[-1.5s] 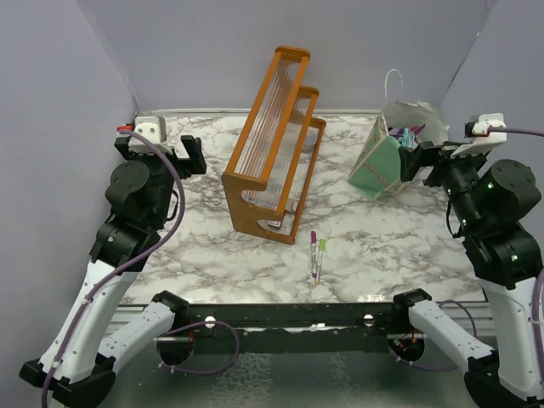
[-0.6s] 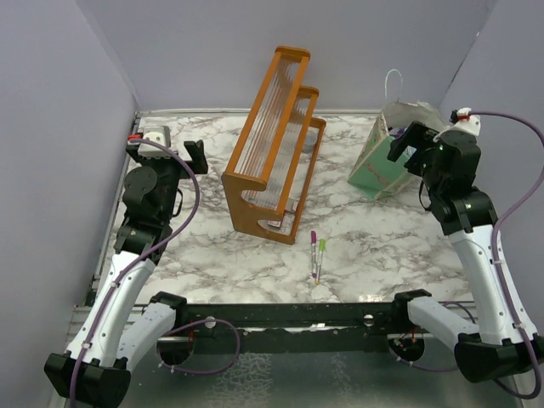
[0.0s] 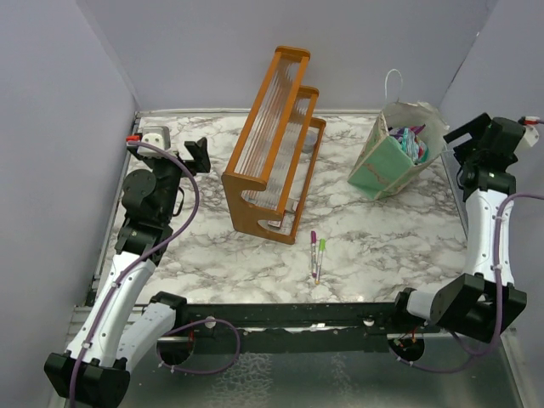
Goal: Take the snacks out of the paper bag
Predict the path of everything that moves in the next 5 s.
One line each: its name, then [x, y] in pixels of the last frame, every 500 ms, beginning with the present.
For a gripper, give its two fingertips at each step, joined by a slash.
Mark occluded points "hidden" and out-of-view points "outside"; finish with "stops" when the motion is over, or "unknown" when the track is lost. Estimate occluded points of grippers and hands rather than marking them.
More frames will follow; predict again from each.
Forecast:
robot's left gripper: [169, 137]/[205, 138] [177, 138]/[213, 140] [185, 139]/[221, 143] [185, 139]/[221, 143] [186, 139]/[222, 144] [187, 139]/[223, 144] [190, 139]/[225, 144] [191, 140]/[226, 145] stops
robot's right gripper: [451, 133]/[469, 158] [447, 137]/[458, 156] [446, 134]/[453, 154] [447, 134]/[453, 155] [446, 143]/[452, 167] [450, 133]/[455, 156] [449, 131]/[448, 152] [452, 140]/[451, 160] [459, 138]/[462, 156] [451, 145]/[453, 159] [453, 144]/[455, 161]

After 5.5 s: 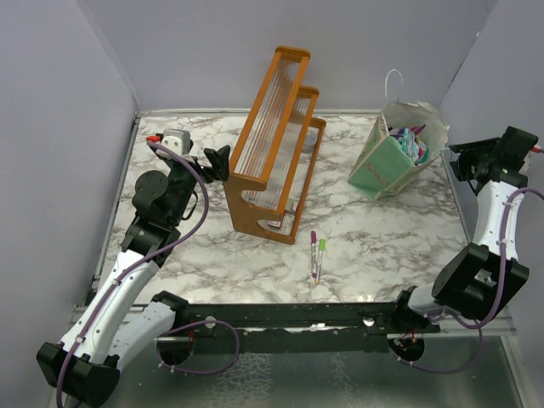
green paper bag: [397, 150] [397, 150] [397, 150] [397, 150] [397, 150] [397, 150] [399, 150] [406, 152] [393, 162] [384, 175] [379, 192]
teal snack packet: [411, 145] [411, 145] [411, 145] [411, 145] [411, 145] [411, 145] [412, 145] [412, 143] [392, 147] [381, 160] [370, 177]
purple snack packet: [405, 139] [405, 139] [405, 139] [405, 139] [405, 139] [405, 139] [406, 138] [402, 134] [373, 137] [357, 156] [345, 181]
robot's left gripper: [195, 140]/[230, 146] [195, 140]/[230, 146] [195, 140]/[230, 146] [195, 140]/[230, 146] [196, 140]/[231, 146] [197, 140]/[231, 147] [198, 141]/[233, 147] [199, 141]/[233, 147] [201, 139]/[235, 146] [244, 121]/[270, 133] [334, 140]/[361, 162]
robot's right gripper: [451, 148]/[452, 162] [450, 149]/[450, 166] [459, 141]/[459, 162] [470, 137]/[471, 161] [453, 142]/[453, 162] [451, 141]/[449, 157] [450, 147]/[450, 148] [461, 121]/[462, 122] [419, 118]/[420, 118] [408, 126]/[409, 126] [397, 141]/[398, 140]

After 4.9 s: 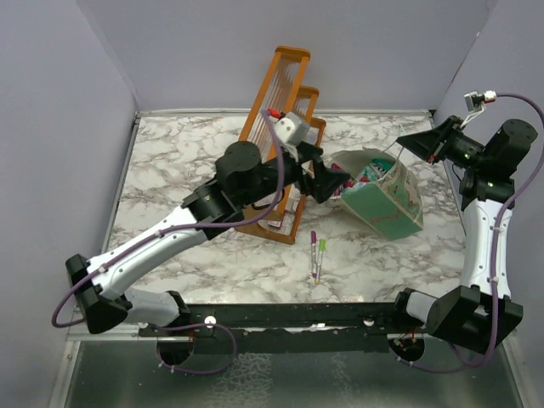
green paper bag: [379, 192] [378, 193] [376, 194] [370, 196] [365, 198] [365, 197] [366, 196] [369, 195] [373, 197] [384, 206] [391, 207]
teal snack packet: [371, 177] [369, 178] [367, 178] [353, 183] [343, 187] [343, 185] [344, 184] [346, 184] [351, 187] [366, 205] [370, 208]
purple snack packet: [345, 181] [343, 182] [341, 184] [334, 188] [329, 190] [330, 188] [330, 187] [332, 187] [335, 191] [349, 213] [356, 218]
robot's left gripper: [323, 149]/[348, 171] [356, 145]/[377, 163] [376, 134]/[391, 147] [388, 141]/[391, 143] [382, 134]/[382, 134] [384, 131]/[384, 131] [384, 128]/[384, 129] [379, 132]/[379, 133] [344, 124]/[365, 140] [319, 166]/[339, 183] [346, 218]/[359, 227]
robot's right gripper: [399, 138]/[399, 138] [397, 141]/[397, 141] [396, 141]/[396, 141] [395, 141]/[396, 141] [377, 137]/[389, 135] [367, 149]/[373, 147] [363, 145]/[364, 144] [363, 146]/[363, 146] [388, 153]/[389, 154] [415, 159]/[416, 159] [414, 159]/[415, 159]

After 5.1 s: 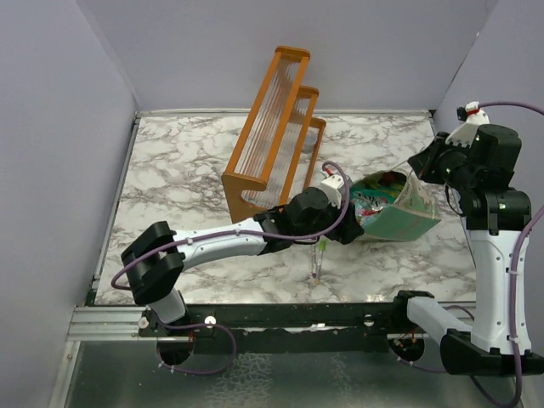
green paper bag: [392, 207] [392, 207] [391, 209] [392, 211] [391, 210] [389, 211] [388, 212] [388, 212] [386, 212] [383, 212] [379, 212]
teal snack packet: [369, 207] [369, 207] [367, 209] [366, 211] [355, 207] [294, 142] [226, 74] [171, 114] [146, 141] [156, 151] [166, 161]
robot's left gripper: [349, 222]/[363, 231] [348, 211]/[362, 214] [348, 210]/[368, 213] [359, 214]/[361, 214] [349, 208]/[350, 208] [284, 173]/[285, 174] [225, 93]/[227, 94] [158, 133]/[160, 132] [158, 151]/[160, 150] [166, 162]/[170, 160] [145, 140]/[167, 129]

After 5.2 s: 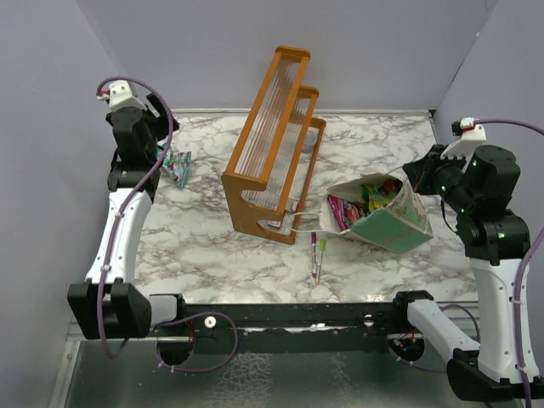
purple snack packet: [347, 213] [347, 220] [348, 227] [348, 228] [348, 228] [348, 229] [339, 220] [305, 168] [272, 117] [230, 79] hidden
robot's left gripper: [145, 120]/[169, 109] [217, 128]/[245, 136] [317, 194]/[333, 201] [333, 218]/[346, 217] [331, 227]/[343, 225] [337, 226]/[345, 224] [337, 220]/[338, 220] [336, 201]/[337, 201] [293, 133]/[293, 133] [194, 77]/[194, 77] [151, 132]/[152, 132]

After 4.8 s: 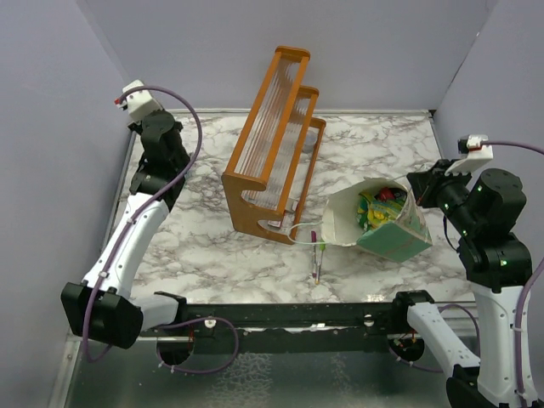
green paper bag: [377, 219] [377, 218] [377, 218] [378, 217] [382, 215] [386, 213] [391, 211] [375, 215] [364, 196] [367, 202] [378, 212]
purple snack packet: hidden hidden hidden [159, 188] [157, 193] [155, 199] stops
robot's left gripper: [154, 111]/[154, 111] [138, 164]/[139, 164] [144, 190]/[148, 176] [137, 191]/[145, 162] [139, 173]/[152, 145] [214, 115]/[234, 114] [332, 186]/[348, 212] [335, 188]/[355, 214] [327, 191]/[348, 216] [319, 192]/[340, 216] [311, 177]/[341, 191]
robot's right gripper: [409, 173]/[410, 173] [408, 170]/[409, 170] [406, 167]/[407, 167] [406, 167]/[407, 167] [407, 169]/[408, 169] [418, 185]/[419, 185] [407, 194]/[409, 194] [398, 163]/[399, 163] [383, 135]/[383, 134] [379, 144]/[380, 143] [430, 157]/[431, 157]

